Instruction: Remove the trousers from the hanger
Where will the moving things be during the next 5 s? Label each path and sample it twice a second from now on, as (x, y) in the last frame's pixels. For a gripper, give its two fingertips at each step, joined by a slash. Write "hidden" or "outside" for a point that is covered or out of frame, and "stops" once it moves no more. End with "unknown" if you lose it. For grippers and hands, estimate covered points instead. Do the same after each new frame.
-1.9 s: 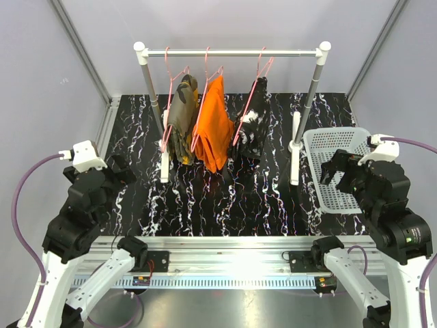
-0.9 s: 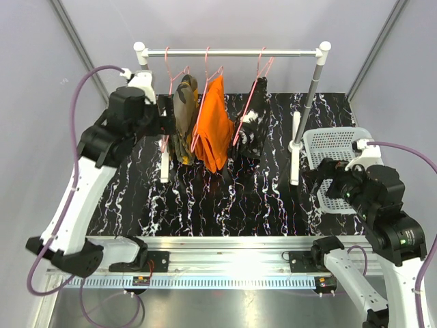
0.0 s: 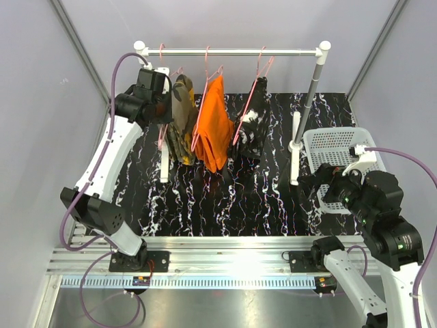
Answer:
camouflage trousers: (181, 122) (178, 110) (182, 108) (143, 134) (75, 143) (115, 140) (124, 139) (130, 135) (133, 131) (132, 134) (139, 138)
pink wire hanger: (168, 100) (163, 87) (161, 89) (109, 124) (53, 134) (77, 121) (92, 115) (99, 112) (104, 110) (106, 112) (107, 116)
robot's left gripper: (168, 118)/(168, 118) (164, 105)/(164, 105) (166, 103)/(166, 103) (127, 140)/(127, 140) (88, 137)/(88, 137) (107, 129)/(107, 129) (124, 123)/(124, 123) (130, 119)/(130, 119) (134, 117)/(134, 117) (135, 118)/(135, 118) (135, 123)/(135, 123)
robot's right gripper: (299, 178)/(324, 177) (296, 168)/(320, 167) (282, 143)/(303, 137) (215, 152)/(235, 134) (154, 198)/(172, 173) (141, 200)/(157, 176) (149, 187)/(164, 166) (150, 177)/(167, 156) (141, 175)/(160, 153) (134, 181)/(153, 158) (142, 166)/(164, 145)

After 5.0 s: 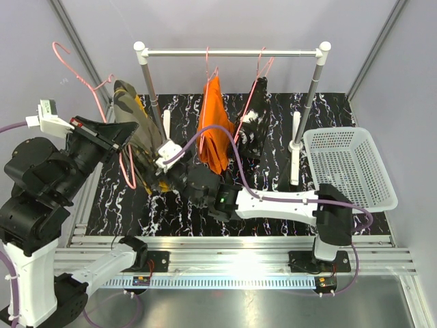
camouflage trousers: (140, 139) (146, 137) (147, 134) (146, 129) (145, 128) (149, 132) (152, 129) (157, 128) (168, 114) (183, 105) (296, 89)
pink wire hanger: (107, 116) (113, 114) (118, 110) (116, 109) (114, 112) (122, 110) (123, 109) (124, 117) (129, 128) (132, 134) (131, 141)
robot's left gripper: (135, 123)/(135, 123) (139, 121)/(139, 121) (144, 119)/(144, 119) (143, 117)/(143, 117) (142, 120)/(142, 120) (149, 120)/(149, 120) (149, 120)/(149, 120) (146, 135)/(146, 135) (145, 155)/(145, 155) (140, 161)/(140, 161) (136, 166)/(136, 166)
robot's right gripper: (143, 163)/(166, 143) (156, 158)/(175, 137) (161, 156)/(179, 135) (143, 155)/(162, 134) (140, 149)/(156, 134) (141, 146)/(158, 128) (146, 132)/(149, 129) (156, 123)/(159, 120) (171, 90)/(175, 88) (217, 48)/(222, 45) (316, 25)/(323, 24)

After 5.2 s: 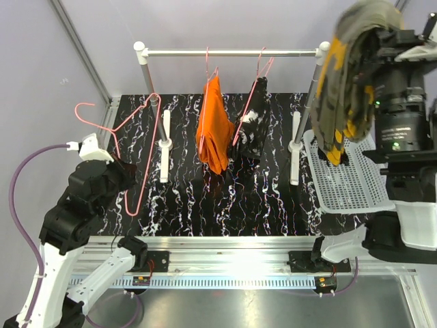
camouflage trousers: (350, 82) (343, 120) (366, 150) (355, 173) (349, 173) (345, 172) stops
pink wire hanger: (130, 144) (126, 144) (129, 147) (138, 154) (117, 150) (108, 145) (128, 135) (163, 113) (174, 93) (174, 98) (173, 94)
robot's left gripper: (134, 166)/(134, 166) (130, 166)/(130, 166) (133, 169)/(133, 169) (142, 176)/(142, 176) (123, 171)/(123, 171) (107, 167)/(107, 167) (128, 164)/(128, 164) (153, 132)/(153, 132) (165, 103)/(165, 103) (161, 108)/(176, 110) (148, 107)/(177, 109)
robot's right gripper: (364, 23)/(372, 23) (364, 92)/(369, 92) (396, 126)/(400, 127) (354, 146)/(357, 146) (320, 146)/(345, 153) (334, 155)/(352, 171) (338, 126)/(359, 143) (317, 131)/(338, 142) (309, 134)/(327, 142) (306, 137)/(324, 143) (313, 136)/(332, 146)

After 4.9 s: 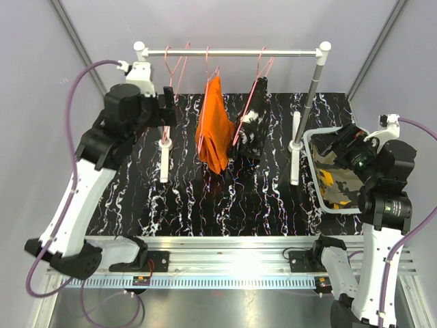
orange trousers: (214, 126) (214, 126) (214, 126) (213, 122) (207, 114) (199, 113) (193, 118) (191, 121) (187, 120) (188, 123) (197, 122)
pink wire hanger: (173, 92) (174, 100) (174, 98) (175, 100) (175, 100) (173, 99) (170, 97) (167, 97) (165, 97) (166, 94) (169, 92)
pink wire hanger: (208, 102) (208, 102) (208, 101) (205, 96) (198, 89) (186, 86) (172, 91) (165, 92) (163, 92) (166, 93) (170, 95)
robot's left gripper: (145, 106)/(175, 108) (180, 116)/(206, 119) (198, 124)/(208, 125) (205, 123)/(205, 123) (200, 117)/(200, 117) (196, 113)/(196, 113) (186, 115)/(186, 115) (183, 114)/(183, 114) (183, 115)/(183, 115) (184, 116)/(184, 116) (187, 120)/(187, 120)
robot's right gripper: (313, 136)/(333, 146) (305, 142)/(321, 151) (301, 147)/(317, 155) (297, 146)/(311, 151) (266, 131)/(283, 127) (219, 157)/(240, 140) (203, 168)/(225, 153) (192, 178)/(213, 163) (197, 168)/(219, 154) (184, 151)/(208, 136) (192, 130)/(213, 117)

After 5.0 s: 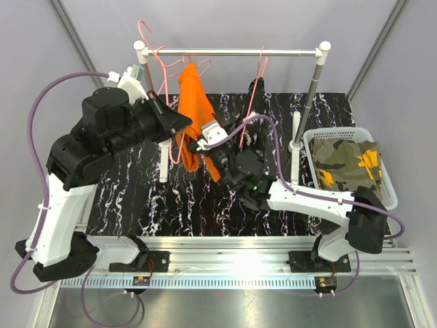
orange trousers: (197, 122) (202, 120) (199, 118) (214, 102) (255, 81) (333, 118) (378, 153) (386, 170) (363, 175) (356, 170) (352, 169)
pink wire hanger: (171, 95) (179, 93) (173, 110) (176, 132) (182, 143) (180, 143) (182, 148) (189, 159) (190, 157) (185, 150) (174, 126)
robot's left gripper: (189, 120)/(189, 120) (195, 120)/(195, 120) (185, 138)/(185, 138) (188, 159)/(188, 159) (190, 170)/(190, 170) (186, 170)/(186, 170) (187, 177)/(187, 177) (190, 187)/(190, 187) (187, 184)/(187, 184) (181, 180)/(181, 180) (175, 159)/(175, 159)
robot's right gripper: (191, 127)/(212, 114) (195, 113)/(201, 108) (205, 94)/(208, 92) (223, 57)/(226, 55) (285, 23)/(289, 22) (375, 72)/(380, 71) (405, 130)/(408, 131) (428, 143)/(431, 144) (366, 141)/(368, 140) (333, 134)/(358, 127) (340, 137)/(362, 152)

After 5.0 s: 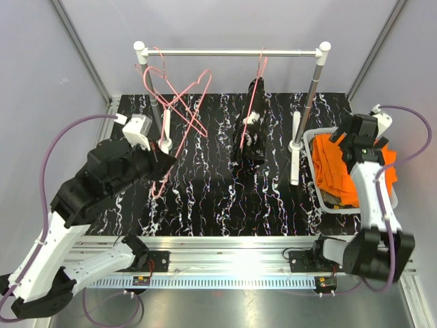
black-and-white trousers: (251, 124) (251, 124) (251, 124) (251, 124) (251, 124) (251, 124) (251, 124) (251, 124) (251, 124) (240, 124) (229, 124)
pink wire hanger: (171, 95) (175, 97) (172, 98) (170, 97) (166, 97) (164, 97) (164, 97) (164, 96) stops
pink wire hanger: (174, 126) (175, 117) (190, 106) (195, 96) (186, 97) (177, 97) (176, 97) (178, 96) (176, 95) (173, 95) (171, 94)
pink wire hanger: (255, 96) (255, 96) (255, 96) (255, 96) (255, 96) (255, 96) (255, 96) (254, 96) (253, 96) (243, 87) (231, 79)
robot's left gripper: (174, 159)/(174, 159) (175, 148)/(175, 148) (186, 137)/(186, 137) (199, 112)/(199, 112) (179, 126)/(185, 125) (175, 119)/(203, 115) (224, 123)/(252, 129) (240, 123)/(257, 128) (248, 118)/(248, 118) (241, 112)/(241, 112) (227, 100)/(227, 100)
robot's right gripper: (341, 137)/(362, 152) (337, 158)/(354, 175) (347, 123)/(369, 141) (307, 138)/(322, 149) (305, 139)/(321, 146) (306, 141)/(322, 147) (302, 153)/(318, 154) (299, 156)/(312, 157) (297, 158)/(309, 158) (292, 149)/(304, 151) (252, 152)/(272, 146)

